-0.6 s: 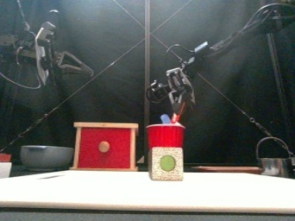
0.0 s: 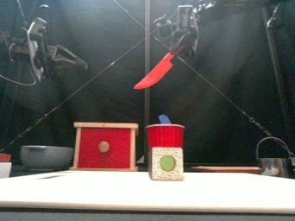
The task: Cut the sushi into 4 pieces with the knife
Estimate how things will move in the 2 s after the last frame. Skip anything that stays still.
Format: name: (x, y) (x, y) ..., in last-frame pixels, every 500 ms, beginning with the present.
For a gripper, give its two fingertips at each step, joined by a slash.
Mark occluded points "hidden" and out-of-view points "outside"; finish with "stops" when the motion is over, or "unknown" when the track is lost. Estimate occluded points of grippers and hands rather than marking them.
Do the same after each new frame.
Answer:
red plastic knife: (158, 71) (153, 71) (149, 72) (149, 65) (149, 61)
left gripper: (88, 65)/(86, 68) (98, 51)/(98, 62) (108, 37)/(109, 56) (117, 49)/(116, 65) (123, 54)/(117, 66)
right gripper: (171, 54)/(176, 54) (172, 55)/(175, 58) (173, 57)/(175, 61) (174, 53)/(176, 56) (175, 49)/(176, 53)

